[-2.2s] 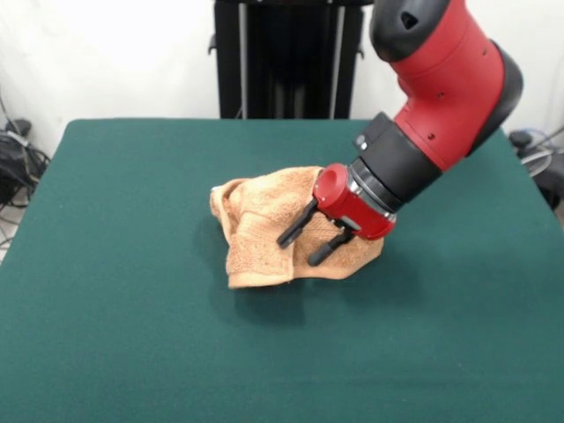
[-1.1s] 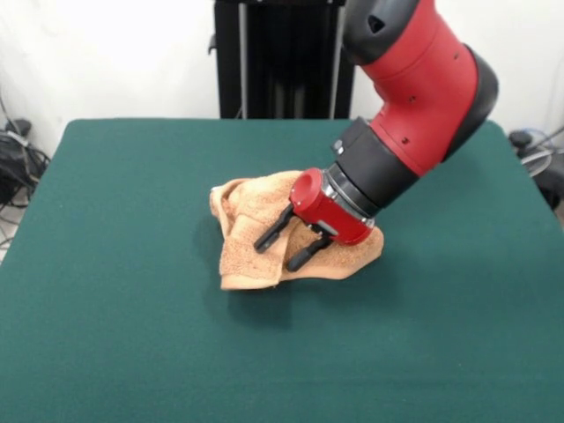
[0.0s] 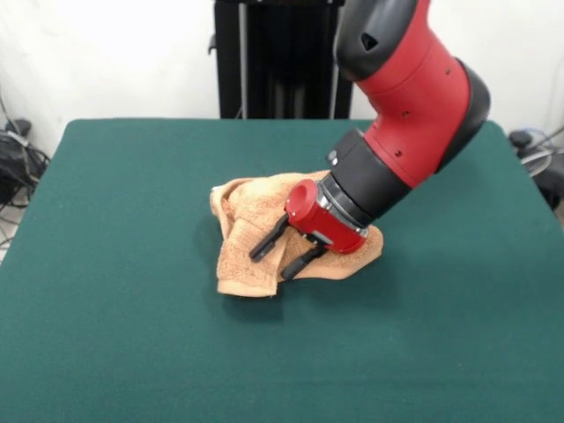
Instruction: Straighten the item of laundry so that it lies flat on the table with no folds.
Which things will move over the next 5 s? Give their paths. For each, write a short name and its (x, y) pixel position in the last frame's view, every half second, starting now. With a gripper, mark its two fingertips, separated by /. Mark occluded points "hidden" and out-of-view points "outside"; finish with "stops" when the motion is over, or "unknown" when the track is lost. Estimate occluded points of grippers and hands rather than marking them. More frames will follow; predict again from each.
orange towel: (289, 230) (290, 228) (291, 227) (292, 226) (292, 227) (293, 227) (294, 228) (296, 230) (298, 233) (301, 233) (310, 228)
robot gripper: (252, 257)/(285, 276) (256, 253)/(285, 271) (263, 243)/(289, 262) (263, 244)/(289, 262) (272, 251)/(287, 260) (276, 254)/(288, 259) (281, 254)/(293, 261) (300, 254)/(312, 262) (313, 255)/(327, 264) (323, 249)/(337, 259) (342, 236)/(356, 247)

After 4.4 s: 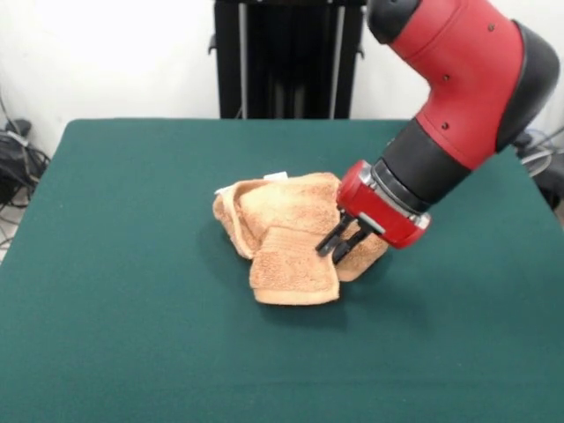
orange towel: (300, 234) (308, 229) (313, 226) (313, 227) (313, 227) (312, 228) (313, 230) (322, 232) (349, 237) (378, 242) (402, 246)
robot gripper: (319, 252)/(333, 262) (338, 239)/(352, 249) (349, 232)/(363, 243) (348, 235)/(361, 246) (347, 238)/(360, 249) (346, 239)/(358, 251) (347, 244)/(358, 256) (358, 249)/(367, 262) (386, 254)/(397, 268) (418, 259)/(428, 274) (442, 262)/(453, 277)

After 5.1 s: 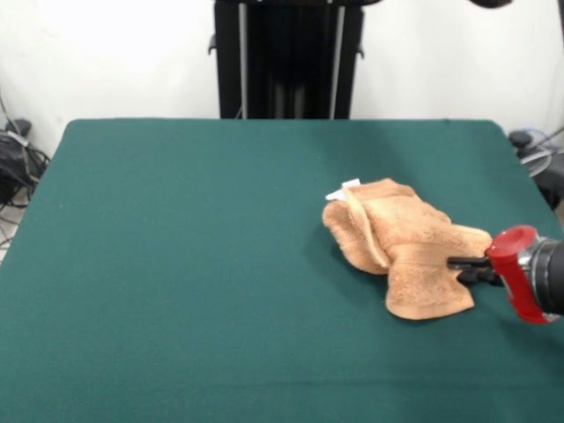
orange towel: (406, 247) (422, 248) (430, 248) (440, 248) (450, 248) (456, 248) (460, 248) (467, 246) (472, 244) (470, 240) (471, 235)
robot gripper: (447, 263)/(458, 278) (464, 263)/(475, 278) (473, 263)/(483, 278) (484, 262)/(495, 277) (494, 262)/(505, 277) (501, 262)/(512, 277) (505, 262)/(516, 277) (514, 257)/(525, 271) (521, 251)/(532, 265) (516, 243)/(527, 256) (518, 230)/(529, 243)

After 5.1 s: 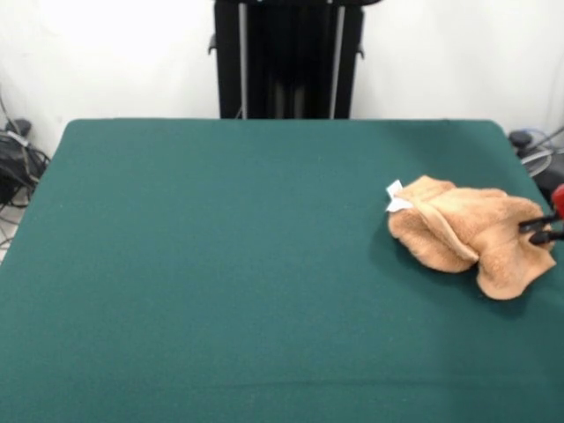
orange towel: (471, 234) (471, 228) (470, 226) (473, 227) (475, 234) (462, 239) (450, 244) (438, 243) (425, 247) (430, 252) (433, 252)
robot gripper: (519, 227)/(530, 240) (518, 212)/(530, 224) (513, 199)/(525, 210) (502, 177)/(515, 187) (481, 149)/(494, 162) (450, 141)/(463, 155) (413, 148)/(426, 162) (378, 157)/(390, 170) (335, 179)/(345, 190) (326, 208)/(338, 219) (330, 234)/(344, 241)

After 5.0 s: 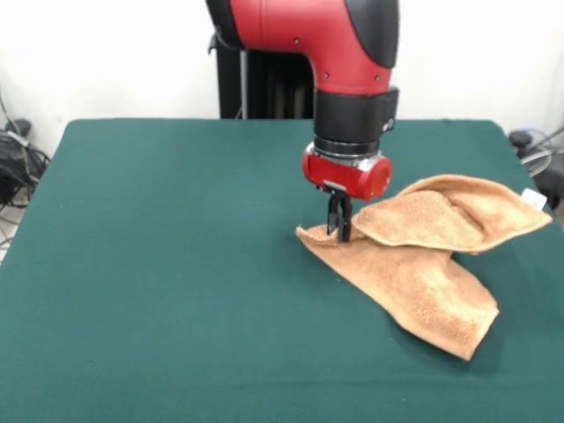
orange towel: (433, 252) (438, 252) (439, 250) (436, 246) (435, 245) (429, 241) (426, 239) (420, 235) (418, 228) (418, 220) (406, 212)
robot gripper: (330, 234)/(344, 241) (345, 223)/(359, 230) (359, 207)/(373, 213) (362, 193)/(376, 199) (354, 197)/(369, 202) (352, 191)/(367, 196) (360, 178)/(375, 182) (362, 163)/(377, 166) (371, 157)/(386, 158) (382, 159)/(397, 161) (377, 158)/(391, 157)

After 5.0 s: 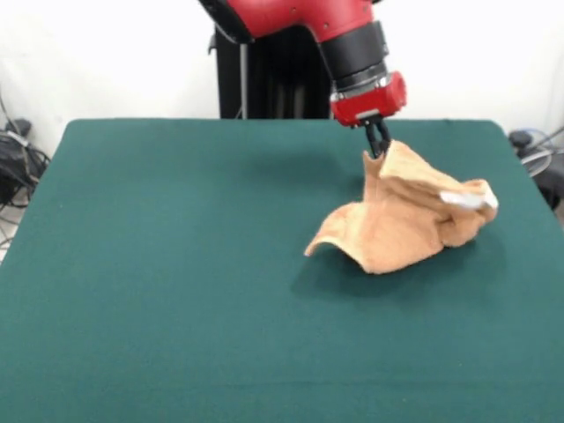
orange towel: (406, 212) (394, 200) (390, 189) (386, 185) (385, 184) (384, 184) (382, 183) (378, 182) (376, 182) (370, 183) (365, 186)
robot gripper: (377, 158)/(391, 157) (368, 142)/(382, 141) (352, 134)/(366, 133) (344, 137)/(357, 135) (344, 135)/(357, 133) (341, 134)/(355, 132) (331, 137)/(345, 136) (318, 141)/(331, 139) (308, 145)/(322, 142) (293, 154)/(307, 151) (278, 162)/(293, 160)

